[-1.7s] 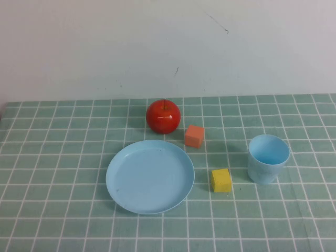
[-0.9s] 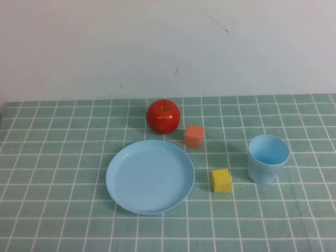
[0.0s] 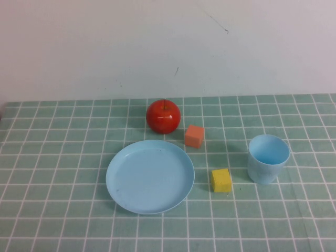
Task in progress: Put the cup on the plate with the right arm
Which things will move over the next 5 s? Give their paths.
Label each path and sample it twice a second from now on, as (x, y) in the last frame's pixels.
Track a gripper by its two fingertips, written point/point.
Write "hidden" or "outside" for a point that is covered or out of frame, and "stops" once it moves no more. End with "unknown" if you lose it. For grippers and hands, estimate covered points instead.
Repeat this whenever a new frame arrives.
light blue cup: (268, 159) (268, 159) (268, 159) (268, 159) (268, 159) (268, 159) (268, 159) (268, 159) (268, 158) (258, 150) (198, 117)
robot's right gripper: outside outside outside outside outside outside (329, 131)/(333, 126) (307, 132)/(320, 118) (279, 149)/(290, 137) (272, 127)/(273, 127) (210, 96)/(210, 95)

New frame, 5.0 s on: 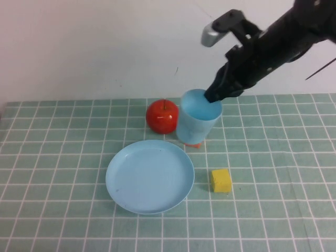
light blue cup: (198, 117) (179, 134) (159, 151) (144, 165) stops
robot's right gripper: (210, 96)/(210, 95) (159, 145)/(159, 145) (155, 148)/(159, 141) (150, 115)/(156, 104) (226, 26)/(226, 26) outside outside outside outside outside outside

